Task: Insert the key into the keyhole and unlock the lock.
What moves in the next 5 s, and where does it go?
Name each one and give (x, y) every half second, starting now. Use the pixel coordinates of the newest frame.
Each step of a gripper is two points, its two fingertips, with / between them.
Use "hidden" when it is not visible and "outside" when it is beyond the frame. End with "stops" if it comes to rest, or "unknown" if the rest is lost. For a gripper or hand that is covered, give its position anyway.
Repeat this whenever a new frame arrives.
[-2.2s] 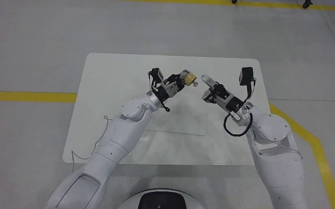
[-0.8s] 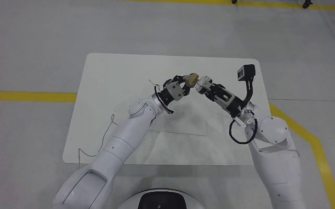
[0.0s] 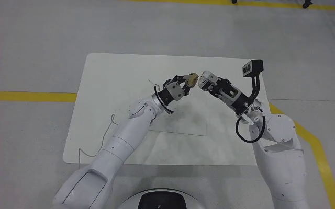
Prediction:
small silver key: (197, 82) (197, 83) (199, 86) (200, 86) (201, 86) (201, 87) (202, 87) (200, 87) (196, 85) (191, 83) (191, 81)
robot's left gripper: (196, 75)/(196, 74) (196, 74)/(196, 74) (198, 77)/(198, 77) (198, 77)/(198, 77) (198, 77)/(198, 77) (198, 77)/(198, 77) (198, 77)/(198, 77) (198, 77)/(198, 77) (192, 73)/(192, 73) (186, 70)/(185, 70) (185, 70)/(185, 70)
robot's right gripper: (204, 72)/(201, 78) (204, 85)/(211, 86) (197, 85)/(203, 87) (200, 84)/(200, 84) (204, 83)/(204, 83) (203, 84)/(203, 84) (204, 85)/(204, 86) (205, 85)/(205, 86) (217, 70)/(202, 99) (208, 71)/(193, 98) (193, 84)/(192, 85)

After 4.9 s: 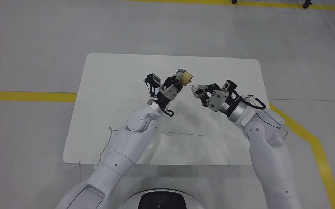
small silver key: (191, 83) (193, 77) (194, 78) (193, 78) (192, 81) (193, 80) (194, 79) (195, 79) (193, 83) (190, 87) (188, 89)
robot's right gripper: (193, 85)/(193, 86) (195, 77)/(189, 90) (202, 75)/(195, 88) (200, 73)/(194, 84) (192, 81)/(192, 81) (193, 81)/(193, 81) (194, 80)/(194, 80) (197, 79)/(197, 80) (203, 71)/(192, 95) (218, 61)/(197, 97) (222, 58)/(200, 94)

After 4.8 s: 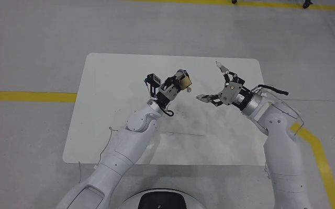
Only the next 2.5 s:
brass padlock: (184, 80) (184, 81) (176, 86) (169, 103) (170, 104) (171, 104)
small silver key: (188, 89) (188, 89) (180, 95) (171, 110) stops
robot's left gripper: (185, 70)/(185, 70) (185, 70)/(185, 70) (178, 76)/(178, 76) (170, 96)/(170, 96) (155, 106)/(167, 95) (131, 72)/(145, 79)
robot's right gripper: (218, 61)/(197, 98) (249, 51)/(237, 74) (254, 54)/(255, 70) stops

